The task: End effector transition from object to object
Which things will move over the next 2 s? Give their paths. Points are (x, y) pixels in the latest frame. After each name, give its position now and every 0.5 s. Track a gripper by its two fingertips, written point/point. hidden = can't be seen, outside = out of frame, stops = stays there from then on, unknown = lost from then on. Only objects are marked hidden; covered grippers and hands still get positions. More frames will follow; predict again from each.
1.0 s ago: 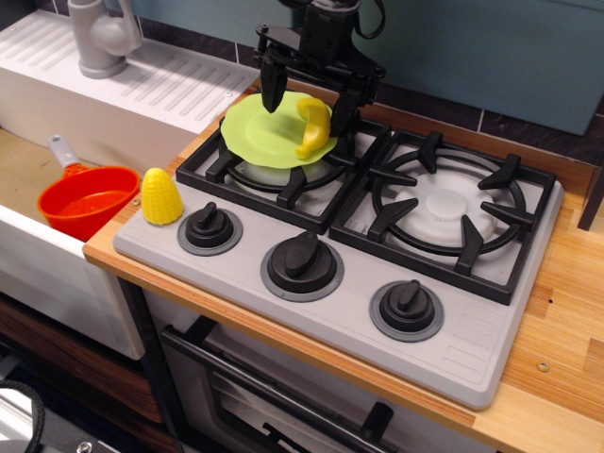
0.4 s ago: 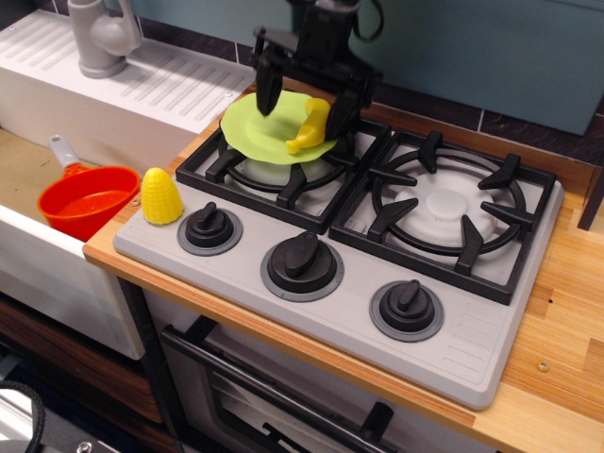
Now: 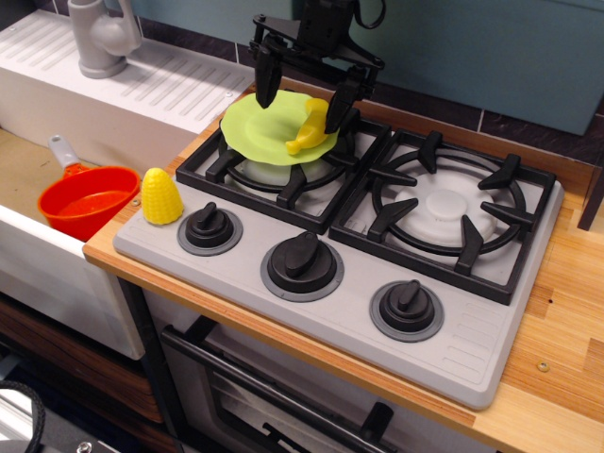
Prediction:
black robot gripper: (264, 108)/(328, 133) (195, 97)/(260, 129) (171, 123)/(233, 158) (141, 154)/(202, 187) (131, 161)/(191, 192)

